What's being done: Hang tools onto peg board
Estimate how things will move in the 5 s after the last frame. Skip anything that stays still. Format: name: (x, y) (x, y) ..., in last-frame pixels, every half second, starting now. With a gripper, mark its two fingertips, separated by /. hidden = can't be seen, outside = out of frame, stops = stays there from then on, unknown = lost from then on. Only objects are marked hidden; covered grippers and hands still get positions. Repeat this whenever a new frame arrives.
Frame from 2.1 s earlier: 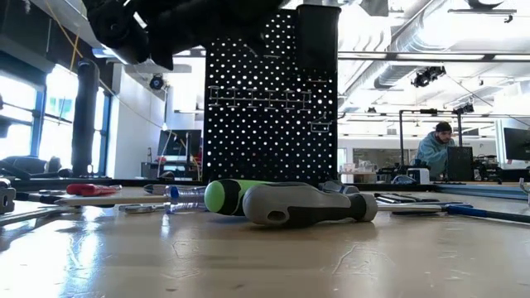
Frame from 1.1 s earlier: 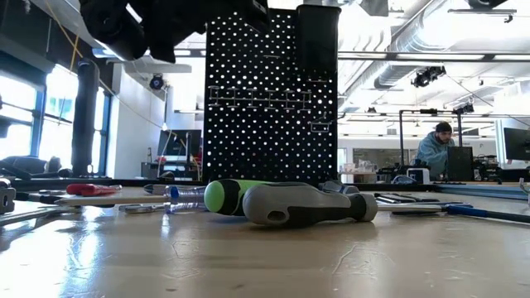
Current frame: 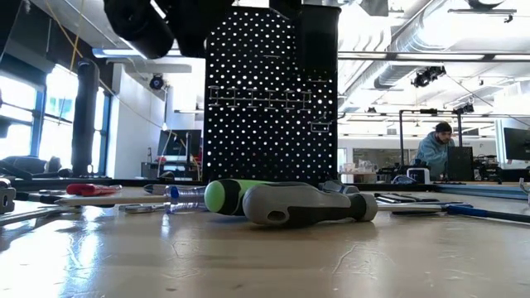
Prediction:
small silver combination wrench: hidden hidden hidden hidden hidden hidden hidden hidden (344, 7) (336, 10) (319, 30)
robot's left gripper: outside outside outside outside outside outside outside outside (330, 8)/outside (335, 5)/outside (332, 29)/(337, 21)
robot's right gripper: outside outside outside outside outside outside outside outside outside outside (296, 3)/(296, 4)

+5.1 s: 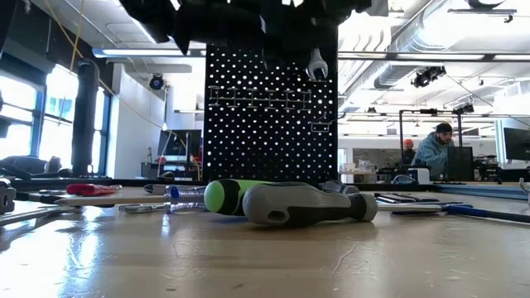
small silver combination wrench: (316, 35) (321, 57) (322, 84) (322, 111) (323, 134) (320, 140) (318, 139) (322, 144) (327, 150) stops
robot's left gripper: (334, 36)/(337, 31) (341, 70)/(341, 70) (332, 131)/(332, 131) (336, 142)/(336, 142) (340, 138)/(340, 138) (335, 146)/(335, 146) (326, 148)/(326, 148) (330, 151)/(330, 151) (325, 154)/(330, 152) (316, 153)/(326, 151) (308, 135)/(314, 132)
robot's right gripper: (297, 12)/(297, 12) (309, 46)/(308, 47) (323, 69)/(325, 71) (350, 52)/(355, 51) (362, 32)/(367, 33) (365, 28)/(369, 29) (366, 27)/(371, 28) (369, 25)/(373, 26) (372, 22)/(376, 24) (382, 26)/(384, 29) (406, 52)/(405, 56)

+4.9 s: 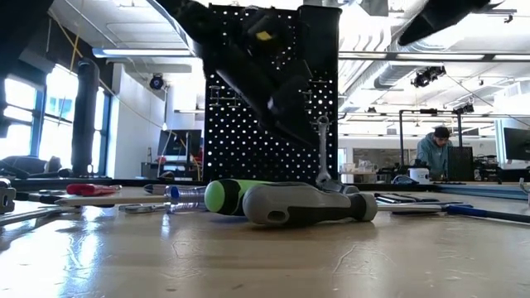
large silver combination wrench: (29, 216) (29, 216) (29, 216) (29, 216) (29, 216) (68, 211) (164, 199) (214, 197) (220, 196) (224, 197) (226, 198)
green-handled screwdriver: (269, 198) (269, 198) (268, 198) (269, 198) (269, 198) (270, 197) (272, 196) (299, 194) (297, 195) (293, 197) (287, 199)
gray-handled screwdriver: (327, 205) (327, 205) (327, 205) (327, 205) (327, 205) (327, 205) (327, 205) (345, 210) stops
clear blue screwdriver: (161, 198) (161, 198) (157, 199) (143, 199) (127, 200) (142, 199) (203, 195) (258, 190) (261, 190) (261, 190) hidden
robot's left gripper: (312, 138)/(319, 135) (283, 125)/(283, 119) (231, 161)/(223, 159) (143, 116)/(106, 110) (38, 134)/outside (48, 230)/outside (194, 199)/(192, 199) (243, 188)/(242, 188) (240, 194)/(240, 194) (242, 213)/(242, 213) (243, 216)/(239, 218)
robot's right gripper: (401, 41)/(401, 44) (401, 68)/(395, 76) (383, 42)/(371, 56) (349, 60)/(339, 73) (342, 70)/(332, 81) (342, 69)/(332, 80) (343, 73)/(333, 85) (344, 76)/(334, 87) (339, 110)/(329, 119) (329, 100)/(321, 110) (329, 101)/(321, 110)

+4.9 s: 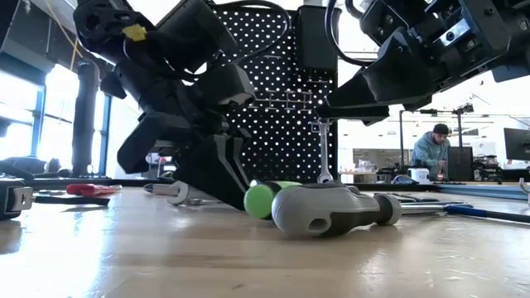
large silver combination wrench: (228, 198) (230, 194) (250, 166) (276, 84) (288, 28) (299, 4) (319, 2) (325, 20) (336, 39) (351, 55) (357, 66)
clear blue screwdriver: (261, 190) hidden (286, 180) hidden hidden hidden hidden hidden hidden hidden hidden
robot's left gripper: (242, 216)/(239, 218) (247, 213)/(247, 213) (277, 160)/(277, 160) (308, 43)/(308, 43) outside outside outside outside (357, 11)/(357, 10) (358, 31)/(358, 30) (340, 73)/(341, 65)
robot's right gripper: (329, 100)/(321, 110) (329, 101)/(321, 111) (326, 100)/(320, 109) (345, 41)/(341, 52) (351, 10)/(347, 22) outside/(318, 9) outside/(315, 1) (319, 31)/(319, 32) (330, 62)/(330, 62) (344, 78)/(344, 79) (347, 85)/(347, 85)

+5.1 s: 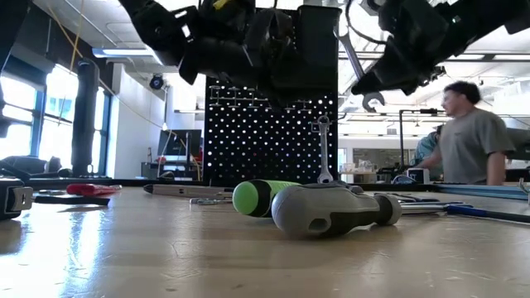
large silver combination wrench: (358, 68) (363, 93) (354, 96) (373, 132) (374, 132) (366, 134) (356, 136) (356, 138) (359, 141) (352, 145) (345, 148)
robot's left gripper: (335, 77)/(336, 69) (322, 88)/(322, 80) (321, 91)/(320, 83) (320, 91)/(320, 83) (323, 88)/(323, 81) (325, 84)/(326, 76) (324, 86)/(324, 79) (322, 89)/(323, 83) (323, 88)/(323, 82) (323, 89)/(323, 82) (320, 94)/(320, 88)
robot's right gripper: (353, 90)/(353, 90) (361, 113)/(361, 113) (353, 115)/(353, 116) (373, 151)/(373, 151) (371, 151)/(371, 151) (363, 152)/(363, 152) (348, 155)/(348, 155) (353, 156)/(353, 156) (357, 159)/(357, 159) (343, 165)/(343, 165) (343, 165)/(343, 166)

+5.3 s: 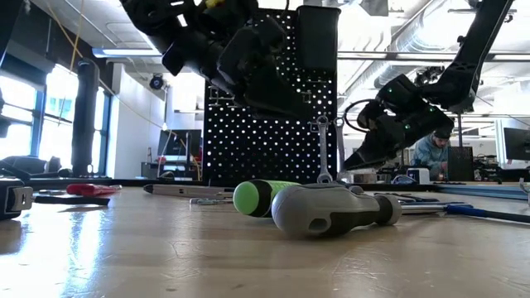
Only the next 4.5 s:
thin silver wrench: (108, 188) (108, 188) (108, 188) (108, 188) (108, 188) (108, 188) (116, 188) (130, 189) (148, 182) (172, 173)
red utility knife: (91, 190) (91, 190) (91, 190) (91, 190) (91, 190) (91, 190) (93, 190) (97, 190) (113, 191) (157, 194)
robot's left gripper: (311, 108)/(311, 103) (290, 124)/(288, 120) (223, 119)/(220, 120) (153, 145)/(156, 147) (125, 161)/(128, 162) (111, 172)/(115, 172) (113, 184)/(117, 185) (144, 194)/(144, 194) (168, 180)/(168, 180) (196, 148)/(197, 148)
robot's right gripper: (344, 165)/(343, 168) (348, 161)/(346, 168) (354, 121)/(351, 129) (362, 89)/(357, 99) (361, 83)/(355, 94) (363, 81)/(356, 92) (363, 81)/(356, 92) (364, 80)/(357, 91) (364, 79)/(357, 91) (367, 66)/(358, 80)

